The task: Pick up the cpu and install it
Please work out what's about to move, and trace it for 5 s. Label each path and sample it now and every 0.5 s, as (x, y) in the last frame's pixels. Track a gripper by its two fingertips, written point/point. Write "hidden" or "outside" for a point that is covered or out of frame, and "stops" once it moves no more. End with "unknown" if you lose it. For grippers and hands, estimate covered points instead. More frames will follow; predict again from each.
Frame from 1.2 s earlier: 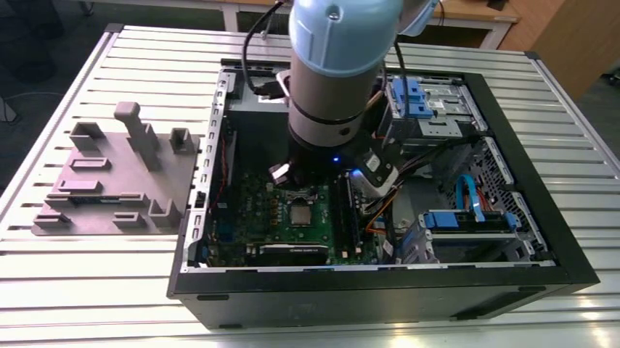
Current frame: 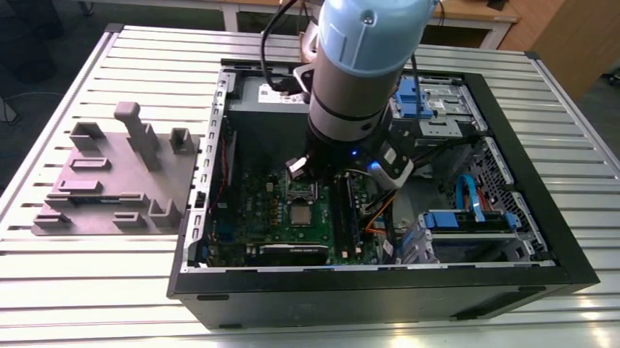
gripper: (325, 183)/(325, 183) (324, 183)/(324, 183) (325, 183)/(325, 183) (327, 181)/(327, 181) (328, 175)/(327, 176) (328, 172)/(328, 172) stops

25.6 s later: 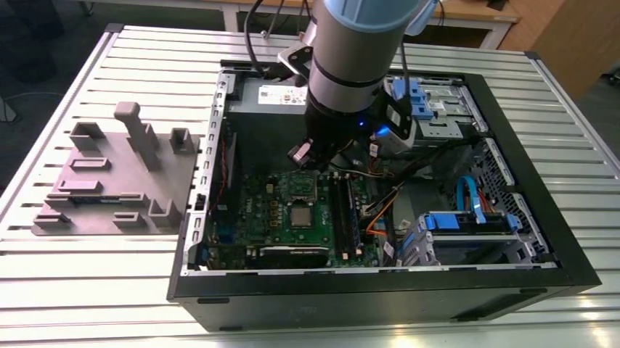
metal CPU socket load plate: (301, 185) (301, 186) (301, 188) (301, 193) (301, 203) (301, 213) stops
gripper: (322, 169)/(322, 169) (322, 173)/(322, 173) (322, 179)/(322, 179) (322, 183)/(322, 183) (322, 187)/(322, 187) (318, 187)/(318, 188) (314, 188)/(314, 188) (313, 188)/(313, 188) (313, 188)/(313, 188) (314, 188)/(314, 188) (323, 189)/(323, 189)

